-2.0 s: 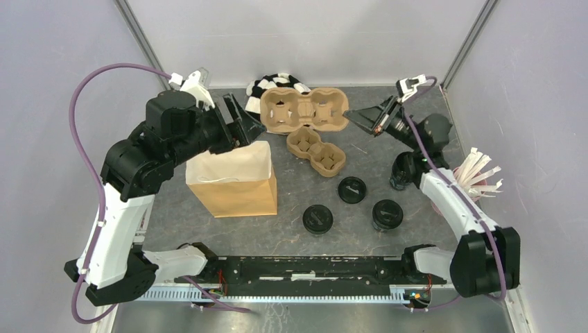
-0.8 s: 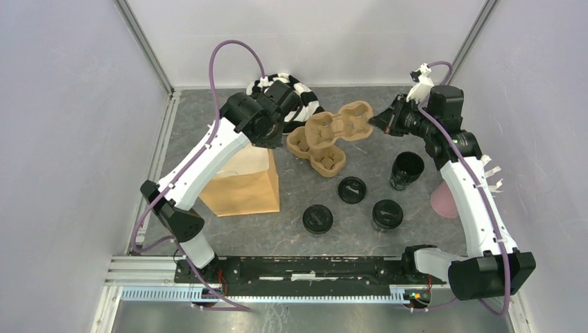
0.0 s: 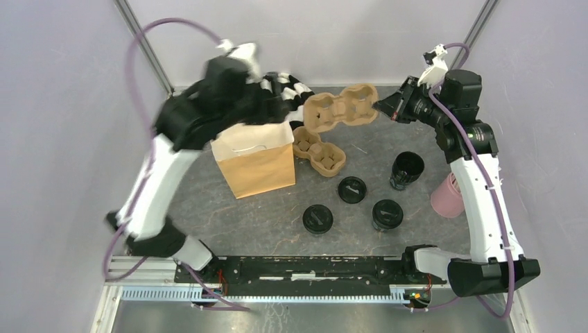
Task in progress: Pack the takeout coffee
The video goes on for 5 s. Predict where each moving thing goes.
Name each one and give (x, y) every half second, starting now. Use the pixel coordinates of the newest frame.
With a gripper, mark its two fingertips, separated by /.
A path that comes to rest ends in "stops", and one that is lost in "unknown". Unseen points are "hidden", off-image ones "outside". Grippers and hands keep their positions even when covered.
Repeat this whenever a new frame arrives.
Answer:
brown pulp cup carrier: (341, 108) (311, 85) (291, 106) (289, 125) (260, 148) (261, 147) (255, 152) (255, 152) (257, 150) (257, 154) (259, 157)
robot's left gripper: (262, 110)/(288, 108) (193, 144)/(223, 137) (208, 147)/(217, 143) (222, 147)/(222, 147) (222, 154)/(222, 154) (220, 158)/(220, 158) (224, 160)/(224, 160) (226, 163)/(226, 163) (228, 164)/(228, 164) stops
robot's right gripper: (374, 104)/(374, 104) (354, 82)/(354, 82) (331, 95)/(331, 95) (322, 113)/(322, 113) (292, 136)/(292, 136) (298, 134)/(298, 134) (273, 144)/(273, 144) (276, 138)/(276, 138) (278, 133)/(278, 133) (266, 146)/(266, 146) (269, 148)/(269, 148)

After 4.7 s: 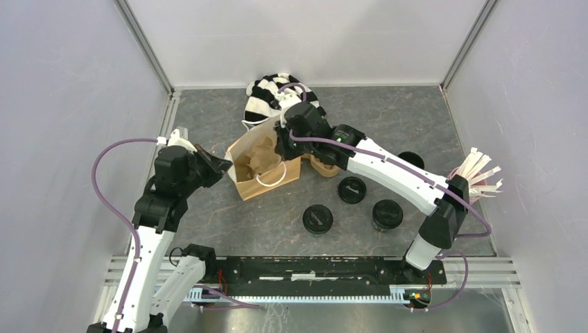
robot's right gripper: (275, 150)/(275, 150) (265, 150)/(265, 150) (267, 146)/(269, 145) (269, 140)/(285, 131) (323, 138)/(349, 124) (311, 228)/(329, 207) (306, 228)/(327, 210) (305, 226)/(327, 209) (309, 225)/(331, 209) stops

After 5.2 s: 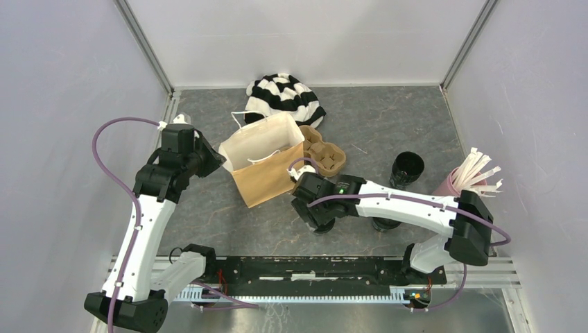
black lidded coffee cup: (320, 218) (344, 187) (295, 152) (291, 180) (286, 189) (276, 189) hidden hidden hidden hidden hidden
robot's left gripper: (224, 159)/(224, 159) (225, 154)/(225, 154) (223, 158)/(223, 158) (224, 172)/(224, 172) (225, 173)/(225, 173) (226, 173)/(226, 173) (228, 174)/(228, 174) (233, 175)/(233, 175) (235, 175)/(235, 175) (228, 173)/(228, 173) (228, 173)/(228, 173)
robot's right gripper: (311, 223)/(329, 209) (331, 179)/(351, 162) (306, 166)/(317, 138) (284, 181)/(287, 153) (282, 188)/(281, 160) (275, 186)/(272, 161) (270, 183)/(264, 161) (279, 170)/(274, 148) (281, 167)/(277, 146) (277, 171)/(273, 151) (277, 176)/(275, 155)

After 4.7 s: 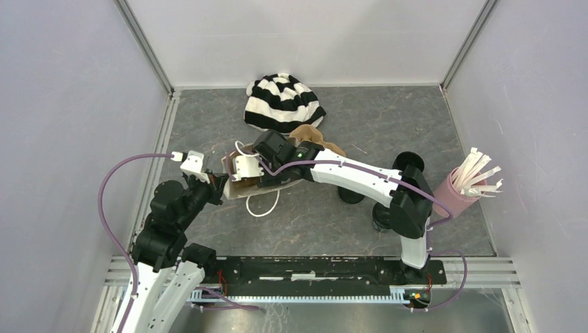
robot's left gripper: (228, 174)/(228, 174) (227, 173)/(227, 173) (219, 170)/(219, 170) (214, 165)/(219, 166) (210, 168)/(220, 169) (220, 170)/(220, 170) (229, 177)/(229, 177) (233, 182)/(233, 182) (231, 183)/(231, 183) (231, 187)/(231, 187) (233, 188)/(233, 188)
robot's right gripper: (277, 172)/(274, 151) (278, 176)/(276, 156) (275, 171)/(275, 151) (273, 171)/(274, 151) (273, 170)/(274, 151) (272, 171)/(274, 151) (275, 175)/(274, 155) (277, 180)/(276, 161) (275, 178)/(275, 159) (275, 183)/(276, 157) (278, 187)/(280, 160)

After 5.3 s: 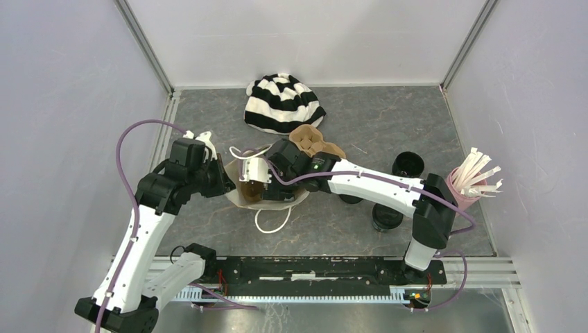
brown pulp cup carrier: (266, 185) (264, 182) (262, 180) (262, 176) (264, 173) stops
brown paper bag: (266, 179) (264, 177) (263, 174) (264, 169) (266, 168) stops
robot's left gripper: (234, 186)/(234, 186) (233, 186)/(233, 186) (234, 188)/(234, 188) (239, 186)/(239, 186) (238, 176)/(238, 176) (240, 173)/(240, 173) (241, 172)/(241, 172) (244, 178)/(244, 178) (244, 179)/(244, 179) (239, 175)/(239, 175) (232, 168)/(232, 168)
robot's right gripper: (279, 190)/(281, 162) (279, 182)/(284, 162) (288, 166)/(292, 157) (285, 165)/(290, 157) (282, 175)/(291, 157) (280, 176)/(293, 154) (279, 174)/(295, 153) (272, 166)/(289, 145) (265, 160)/(281, 140) (264, 162)/(278, 140) (275, 175)/(285, 155)

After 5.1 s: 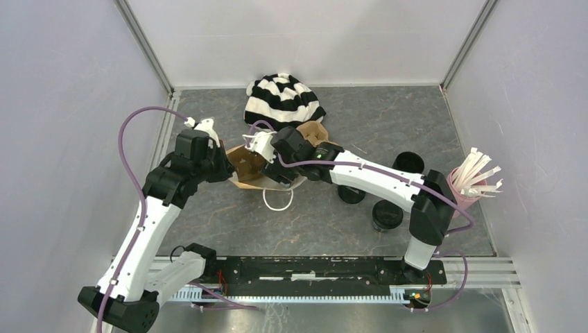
brown pulp cup carrier: (263, 168) (264, 172) (264, 176) (263, 175) (262, 174) (264, 176) (268, 182) (271, 186) (269, 179) stops
brown paper bag: (268, 166) (269, 171) (267, 173) (263, 172) (262, 175) (265, 178) (269, 179) (268, 178) (265, 171) stops
robot's left gripper: (233, 168)/(233, 168) (237, 172)/(237, 172) (234, 175)/(234, 175) (232, 175)/(232, 175) (233, 177)/(233, 177) (236, 184)/(236, 184) (238, 182)/(238, 182) (213, 166)/(238, 160) (224, 146)/(244, 145) (236, 131)/(251, 133) (247, 128)/(261, 133)
robot's right gripper: (279, 176)/(287, 157) (285, 186)/(294, 163) (291, 187)/(296, 172) (296, 191)/(299, 177) (290, 195)/(296, 180) (287, 185)/(291, 176) (282, 180)/(282, 179) (282, 183)/(282, 183) (284, 182)/(284, 182) stops

